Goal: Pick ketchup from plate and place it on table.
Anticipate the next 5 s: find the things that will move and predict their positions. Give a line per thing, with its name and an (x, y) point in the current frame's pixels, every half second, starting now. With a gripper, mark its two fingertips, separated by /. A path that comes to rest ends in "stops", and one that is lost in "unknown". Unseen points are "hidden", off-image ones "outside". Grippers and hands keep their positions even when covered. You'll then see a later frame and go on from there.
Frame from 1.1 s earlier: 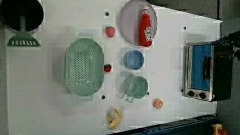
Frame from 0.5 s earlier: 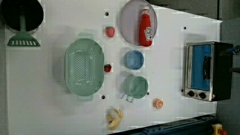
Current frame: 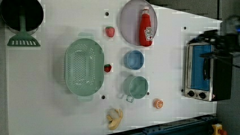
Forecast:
red ketchup bottle: (145, 28) (145, 28) (145, 28) (146, 29) (147, 29) (147, 28) (168, 30) (197, 31) (202, 40) (183, 56) (166, 68)
black robot gripper: (189, 42)/(200, 56) (155, 43)/(167, 49) (148, 36)/(160, 39) (143, 28)/(154, 31) (138, 29)/(151, 32) (139, 29)/(151, 30) (159, 30)/(170, 31) (187, 31)/(196, 31) (192, 39)/(202, 40) (174, 55)/(185, 57) (161, 66)/(173, 68)

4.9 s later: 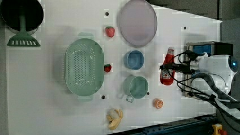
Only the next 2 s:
red ketchup bottle: (168, 68) (162, 68) (157, 67) stops
black robot gripper: (160, 67)/(172, 69) (164, 59)/(175, 64) (174, 51)/(185, 59) (203, 40)/(213, 52) (222, 32)/(232, 48)

